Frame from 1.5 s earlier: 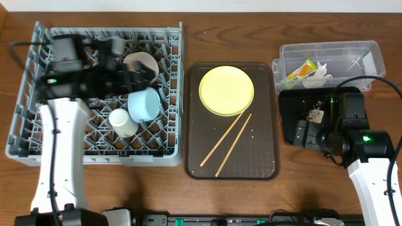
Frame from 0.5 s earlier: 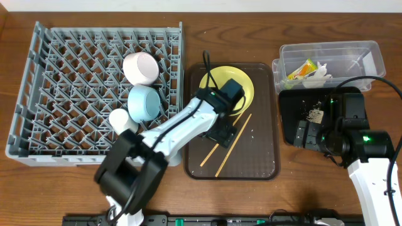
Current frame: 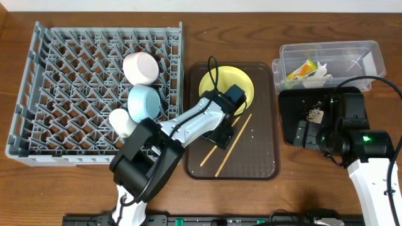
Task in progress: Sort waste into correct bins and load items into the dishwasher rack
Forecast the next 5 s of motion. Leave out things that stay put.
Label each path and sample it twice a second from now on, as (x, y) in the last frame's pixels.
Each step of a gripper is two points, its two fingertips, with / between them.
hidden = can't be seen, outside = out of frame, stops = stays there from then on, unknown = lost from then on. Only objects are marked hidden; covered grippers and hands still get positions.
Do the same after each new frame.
wooden chopstick: (222, 139) (219, 142) (215, 146) (194, 114) (175, 96) (169, 100) (168, 104) stops
wooden chopstick: (234, 145) (234, 145) (234, 145) (234, 145) (234, 145) (234, 145) (234, 145) (234, 145) (234, 146) (222, 130) (188, 89)
robot's left gripper: (207, 135)/(224, 145) (220, 145)/(223, 147) (215, 153)/(216, 153) (206, 127)/(207, 127) (170, 97)/(171, 97) (169, 96)/(180, 98) (188, 93)/(204, 98) (230, 134)/(243, 143) (234, 149)/(242, 156) (234, 155)/(234, 156) (200, 97)/(201, 97)

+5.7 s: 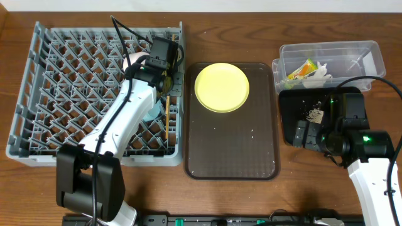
yellow plate: (222, 87) (222, 87) (222, 87) (222, 87) (220, 91) (217, 85) (205, 67) (178, 68) (172, 77) (174, 79) (175, 79)
wooden chopstick: (171, 73) (176, 92) stops
robot's left gripper: (172, 83)/(173, 83) (167, 83)/(181, 86) (218, 84)/(236, 96) (231, 101)/(246, 114) (237, 110)/(238, 111) (249, 116)/(250, 117) (220, 69)/(221, 69) (179, 58)/(179, 58) (167, 64)/(171, 58) (144, 66)/(157, 58) (106, 117)/(131, 107)
robot's right gripper: (296, 134)/(329, 141) (296, 134)/(329, 141) (296, 133)/(329, 140) (296, 133)/(329, 140) (296, 133)/(329, 141) (296, 134)/(329, 141) (296, 134)/(329, 141) (296, 134)/(329, 141) (296, 134)/(329, 141) (293, 118)/(325, 125) (286, 109)/(316, 115)

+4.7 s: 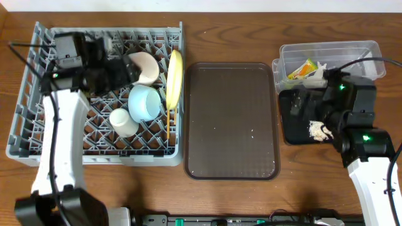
robot's left gripper: (122, 76)/(143, 68) (105, 129)/(131, 120) (106, 141)/(140, 139) (100, 150)/(137, 150) stops
robot's right gripper: (292, 93)/(323, 98) (288, 126)/(318, 133) (304, 126)/(338, 132) (313, 133)/(350, 139) (313, 133)/(350, 140) (310, 137)/(346, 141) (307, 123)/(341, 125) (300, 127)/(333, 130) stops

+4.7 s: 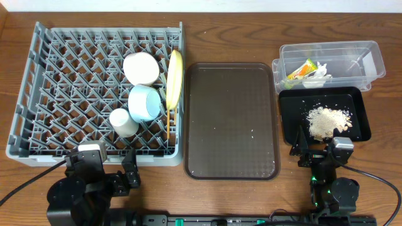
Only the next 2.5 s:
robot's left gripper: (101, 150)/(137, 150) (105, 149)/(139, 148) (109, 129)/(141, 128) stops

